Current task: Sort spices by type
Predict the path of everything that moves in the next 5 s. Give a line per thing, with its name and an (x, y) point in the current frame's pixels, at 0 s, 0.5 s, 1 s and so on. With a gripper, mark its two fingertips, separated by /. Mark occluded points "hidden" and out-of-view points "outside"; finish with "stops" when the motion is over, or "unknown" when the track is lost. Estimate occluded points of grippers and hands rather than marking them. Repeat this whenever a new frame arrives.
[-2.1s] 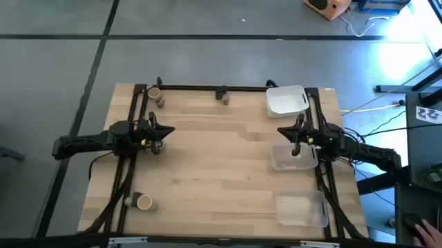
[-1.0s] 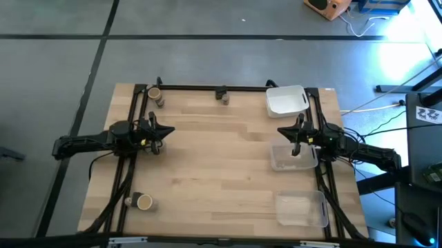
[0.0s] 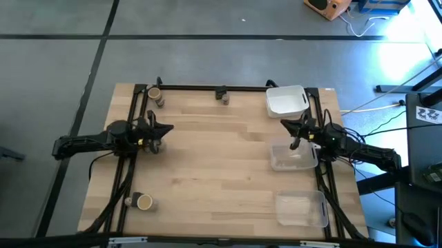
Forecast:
robot's left gripper: (173, 127)/(173, 127) (163, 113)/(163, 113) (180, 115)/(180, 115) (176, 106)/(178, 113) (171, 109)/(176, 121) (158, 123)/(165, 133) (155, 132)/(160, 142) stops

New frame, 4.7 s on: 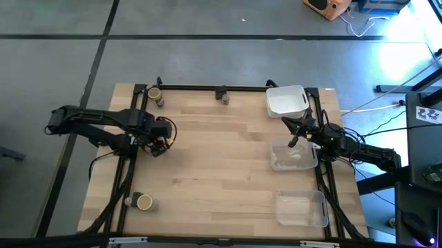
robot's left gripper: (154, 134)/(160, 144) (154, 134)/(160, 144) (160, 135)/(166, 145) (168, 132)/(174, 142) (166, 129)/(172, 142) (163, 131)/(170, 146) (163, 133)/(171, 147) (163, 131)/(172, 145) (166, 138)/(174, 149) (187, 135)/(193, 144) (214, 129)/(218, 139)

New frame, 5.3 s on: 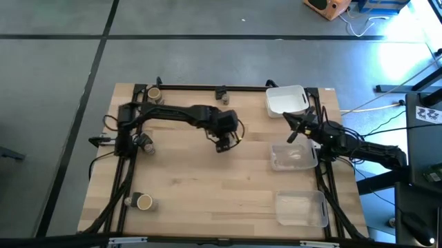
tan cylindrical spice container: hidden (231, 141) (231, 141) (231, 141) (231, 141) (231, 141) (231, 141) (231, 141) (232, 139) (237, 133) (251, 120)
robot's left gripper: (225, 131)/(227, 141) (229, 133)/(231, 146) (223, 128)/(225, 142) (209, 126)/(212, 140) (210, 130)/(214, 143) (213, 129)/(216, 142) (215, 128)/(218, 142) (217, 130)/(221, 144) stops
robot's right gripper: (283, 114)/(283, 113) (283, 113)/(283, 112) (282, 113)/(283, 113) (275, 121)/(277, 115) (253, 127)/(256, 115) (237, 134)/(239, 120) (232, 143)/(232, 128) (229, 146)/(229, 132) (228, 146)/(229, 132) (228, 144)/(229, 132) (248, 119)/(253, 107)

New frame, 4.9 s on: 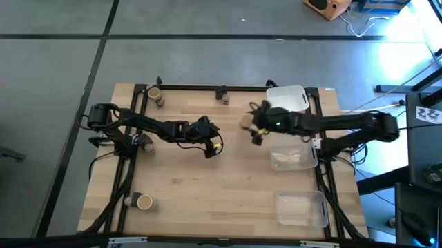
tan cylindrical spice container: (247, 124) (274, 96) (284, 91) (289, 90) (290, 92) (292, 93) (293, 93) hidden hidden hidden hidden
robot's left gripper: (219, 130)/(223, 144) (219, 130)/(223, 144) (219, 130)/(223, 144) (219, 130)/(223, 144) (219, 130)/(223, 144) (219, 130)/(223, 144) (219, 130)/(223, 144) (209, 118)/(215, 131) (184, 102)/(194, 112) (161, 90)/(174, 98) (153, 87)/(166, 94)
robot's right gripper: (244, 124)/(248, 112) (271, 95)/(280, 85) (281, 91)/(291, 85) (284, 90)/(294, 85) (283, 92)/(293, 87) (284, 89)/(297, 83) (277, 86)/(289, 78) (262, 101)/(269, 90) (258, 107)/(265, 94) stops

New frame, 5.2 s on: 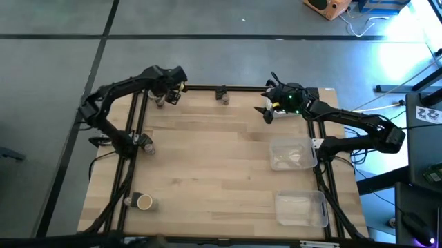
tan cylindrical spice container: (157, 97) (157, 97) (156, 97) (156, 97) (159, 99) (164, 106) (165, 108) (164, 107) (164, 108) (168, 110) hidden
robot's left gripper: (151, 88)/(164, 95) (148, 88)/(160, 96) (147, 88)/(159, 97) (149, 89)/(161, 98) (155, 93)/(165, 102) (161, 101)/(171, 111) (160, 99)/(170, 110) (159, 99)/(169, 109) (159, 104)/(169, 114) (164, 110)/(171, 118) (181, 117)/(188, 125)
robot's right gripper: (255, 107)/(262, 95) (255, 108)/(262, 96) (255, 108)/(262, 96) (255, 108)/(262, 96) (256, 109)/(262, 97) (256, 109)/(262, 97) (256, 109)/(262, 97) (256, 109)/(262, 97) (255, 109)/(262, 97) (256, 109)/(262, 97) (251, 120)/(254, 107)

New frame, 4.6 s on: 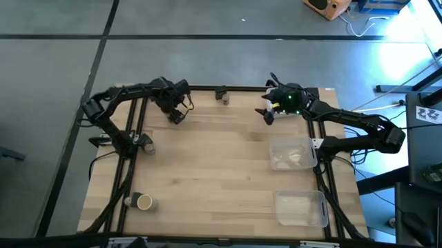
tan cylindrical spice container: (169, 111) hidden hidden (223, 136) (223, 136) (223, 136) (222, 136) (222, 136) (222, 136) hidden hidden
robot's left gripper: (166, 111)/(173, 118) (187, 118)/(193, 127) (211, 129)/(215, 139) (221, 131)/(223, 142) (217, 130)/(220, 143) (206, 128)/(208, 142) (207, 138)/(209, 151) stops
robot's right gripper: (255, 109)/(262, 98) (250, 122)/(253, 109) (250, 124)/(254, 111) (252, 125)/(256, 111) (252, 124)/(256, 111) (239, 133)/(240, 118) (223, 142)/(223, 127) (219, 141)/(221, 127) (218, 143)/(220, 129) (220, 141)/(221, 130) (241, 116)/(246, 104)

